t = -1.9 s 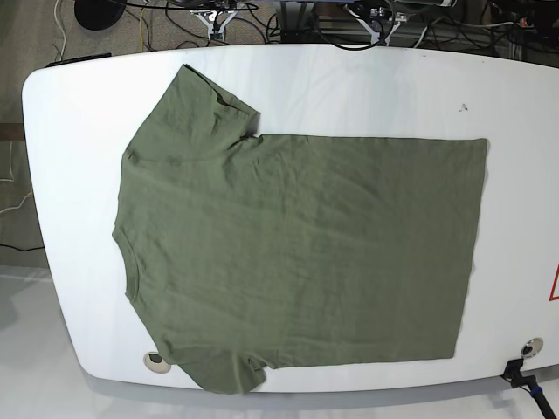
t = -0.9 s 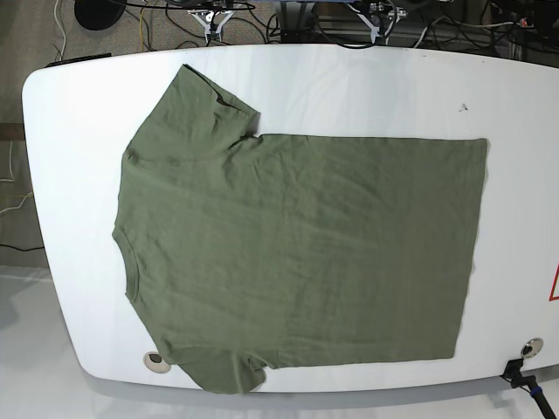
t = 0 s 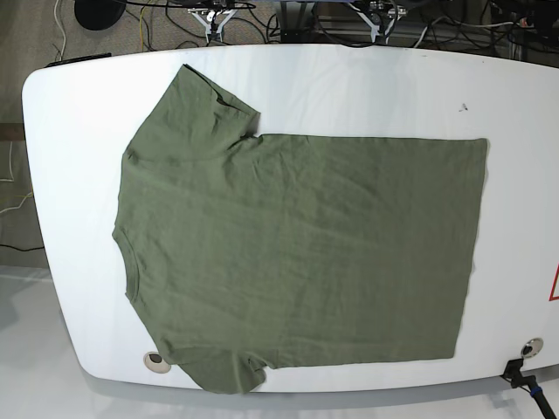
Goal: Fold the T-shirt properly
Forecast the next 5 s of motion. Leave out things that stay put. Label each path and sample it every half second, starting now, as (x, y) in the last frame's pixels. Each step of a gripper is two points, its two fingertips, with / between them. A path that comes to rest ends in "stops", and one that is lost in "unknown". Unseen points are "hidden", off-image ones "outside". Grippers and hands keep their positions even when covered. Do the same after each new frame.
robot's left gripper: (373, 11)/(372, 11) (379, 1)/(378, 1) (380, 1)/(379, 1) (381, 2)/(381, 2) outside outside (447, 10)/(446, 10) (483, 73)/(479, 72) (477, 114)/(473, 112) (473, 122)/(467, 119) (481, 128)/(472, 124)
robot's right gripper: (222, 8)/(221, 8) outside outside outside outside outside outside (108, 71)/(107, 71) (84, 162)/(83, 162) (97, 163)/(95, 164) (115, 159)/(103, 161)

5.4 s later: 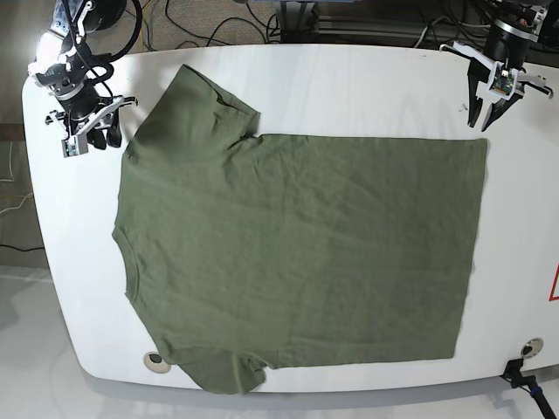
robot's left gripper: (483, 130)/(474, 126) (483, 129)/(474, 126) (483, 126)/(474, 123) (482, 126)/(474, 122) (482, 128)/(473, 124) (480, 126)/(471, 123) (481, 128)/(472, 125) (488, 136)/(479, 133) (543, 157)/(528, 156) (545, 149)/(533, 151) (508, 150)/(494, 150)
robot's right gripper: (117, 151)/(104, 153) (122, 130)/(110, 131) (138, 124)/(127, 124) (140, 128)/(129, 128) (129, 134)/(118, 135) (144, 130)/(124, 132) (168, 122)/(149, 125) (165, 119)/(164, 119) (167, 124)/(166, 124) (172, 128)/(171, 128) (174, 124)/(173, 124)

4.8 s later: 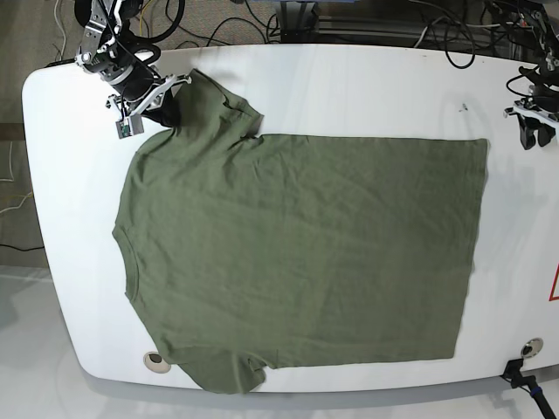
olive green T-shirt: (292, 243) (292, 243) (292, 243) (292, 243) (290, 234) (286, 212) (278, 203) stops
robot's left gripper: (544, 149)/(530, 152) (505, 157)/(492, 159) (479, 152)/(466, 154) (487, 156)/(475, 160) (475, 153)/(475, 153) (477, 123)/(477, 123) (490, 115)/(489, 115) (484, 110)/(478, 110) (497, 111)/(484, 111) (498, 113)/(469, 109) (487, 101)/(460, 99)
robot's right gripper: (176, 125)/(175, 126) (174, 124)/(173, 124) (174, 124)/(173, 124) (173, 124)/(173, 125) (172, 123)/(171, 123) (141, 96)/(140, 96) (127, 91)/(126, 91) (145, 92)/(143, 92) (139, 95)/(137, 95) stops

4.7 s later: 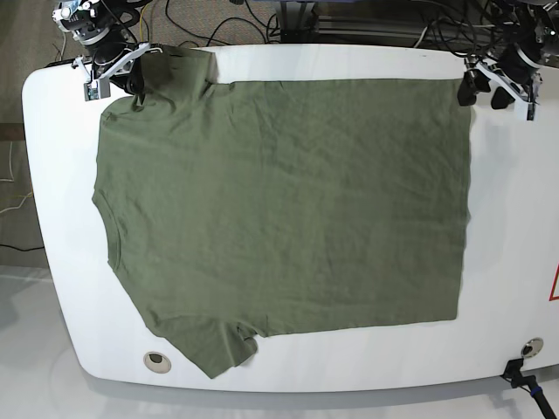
olive green T-shirt: (276, 202) (276, 202) (276, 202) (275, 202) (281, 195) (286, 189) (287, 196) (284, 221) (284, 236) (283, 239) (282, 240)
robot's left gripper: (494, 112)/(466, 108) (479, 101)/(453, 100) (457, 104)/(432, 102) (444, 111)/(443, 111) (446, 95)/(445, 95) (458, 91)/(457, 91) (463, 123)/(462, 123) (466, 203)/(465, 203) (453, 207)/(452, 207) (455, 233)/(454, 233) (462, 233)/(456, 233)
robot's right gripper: (139, 95)/(137, 95) (139, 95)/(137, 95) (138, 95)/(137, 95) (138, 95)/(137, 95) (139, 89)/(138, 89) (146, 70)/(145, 70) (137, 105)/(136, 106) (125, 168)/(124, 169) (132, 206)/(131, 206) (138, 234)/(137, 234) (135, 235)/(134, 235)

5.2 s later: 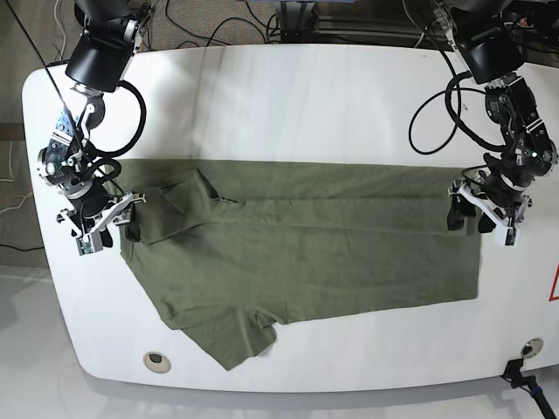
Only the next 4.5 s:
olive green T-shirt: (282, 241) (282, 241) (282, 241) (282, 241) (283, 241) (283, 241) (283, 240) (285, 236) (289, 184) (293, 161)
robot's left gripper: (477, 236)/(453, 234) (489, 213)/(456, 203) (501, 204)/(467, 194) (505, 199)/(471, 191) (508, 201)/(476, 195) (498, 191)/(469, 190) (490, 190)/(463, 189) (471, 180)/(470, 180) (473, 116)/(471, 116) (481, 95)/(480, 95)
robot's right gripper: (135, 241)/(115, 243) (115, 193)/(87, 199) (117, 170)/(92, 169) (123, 175)/(99, 173) (122, 174)/(120, 174) (121, 172)/(120, 172) (121, 172)/(120, 172) (122, 164)/(120, 164) (130, 107)/(128, 107) (130, 87)/(128, 87)

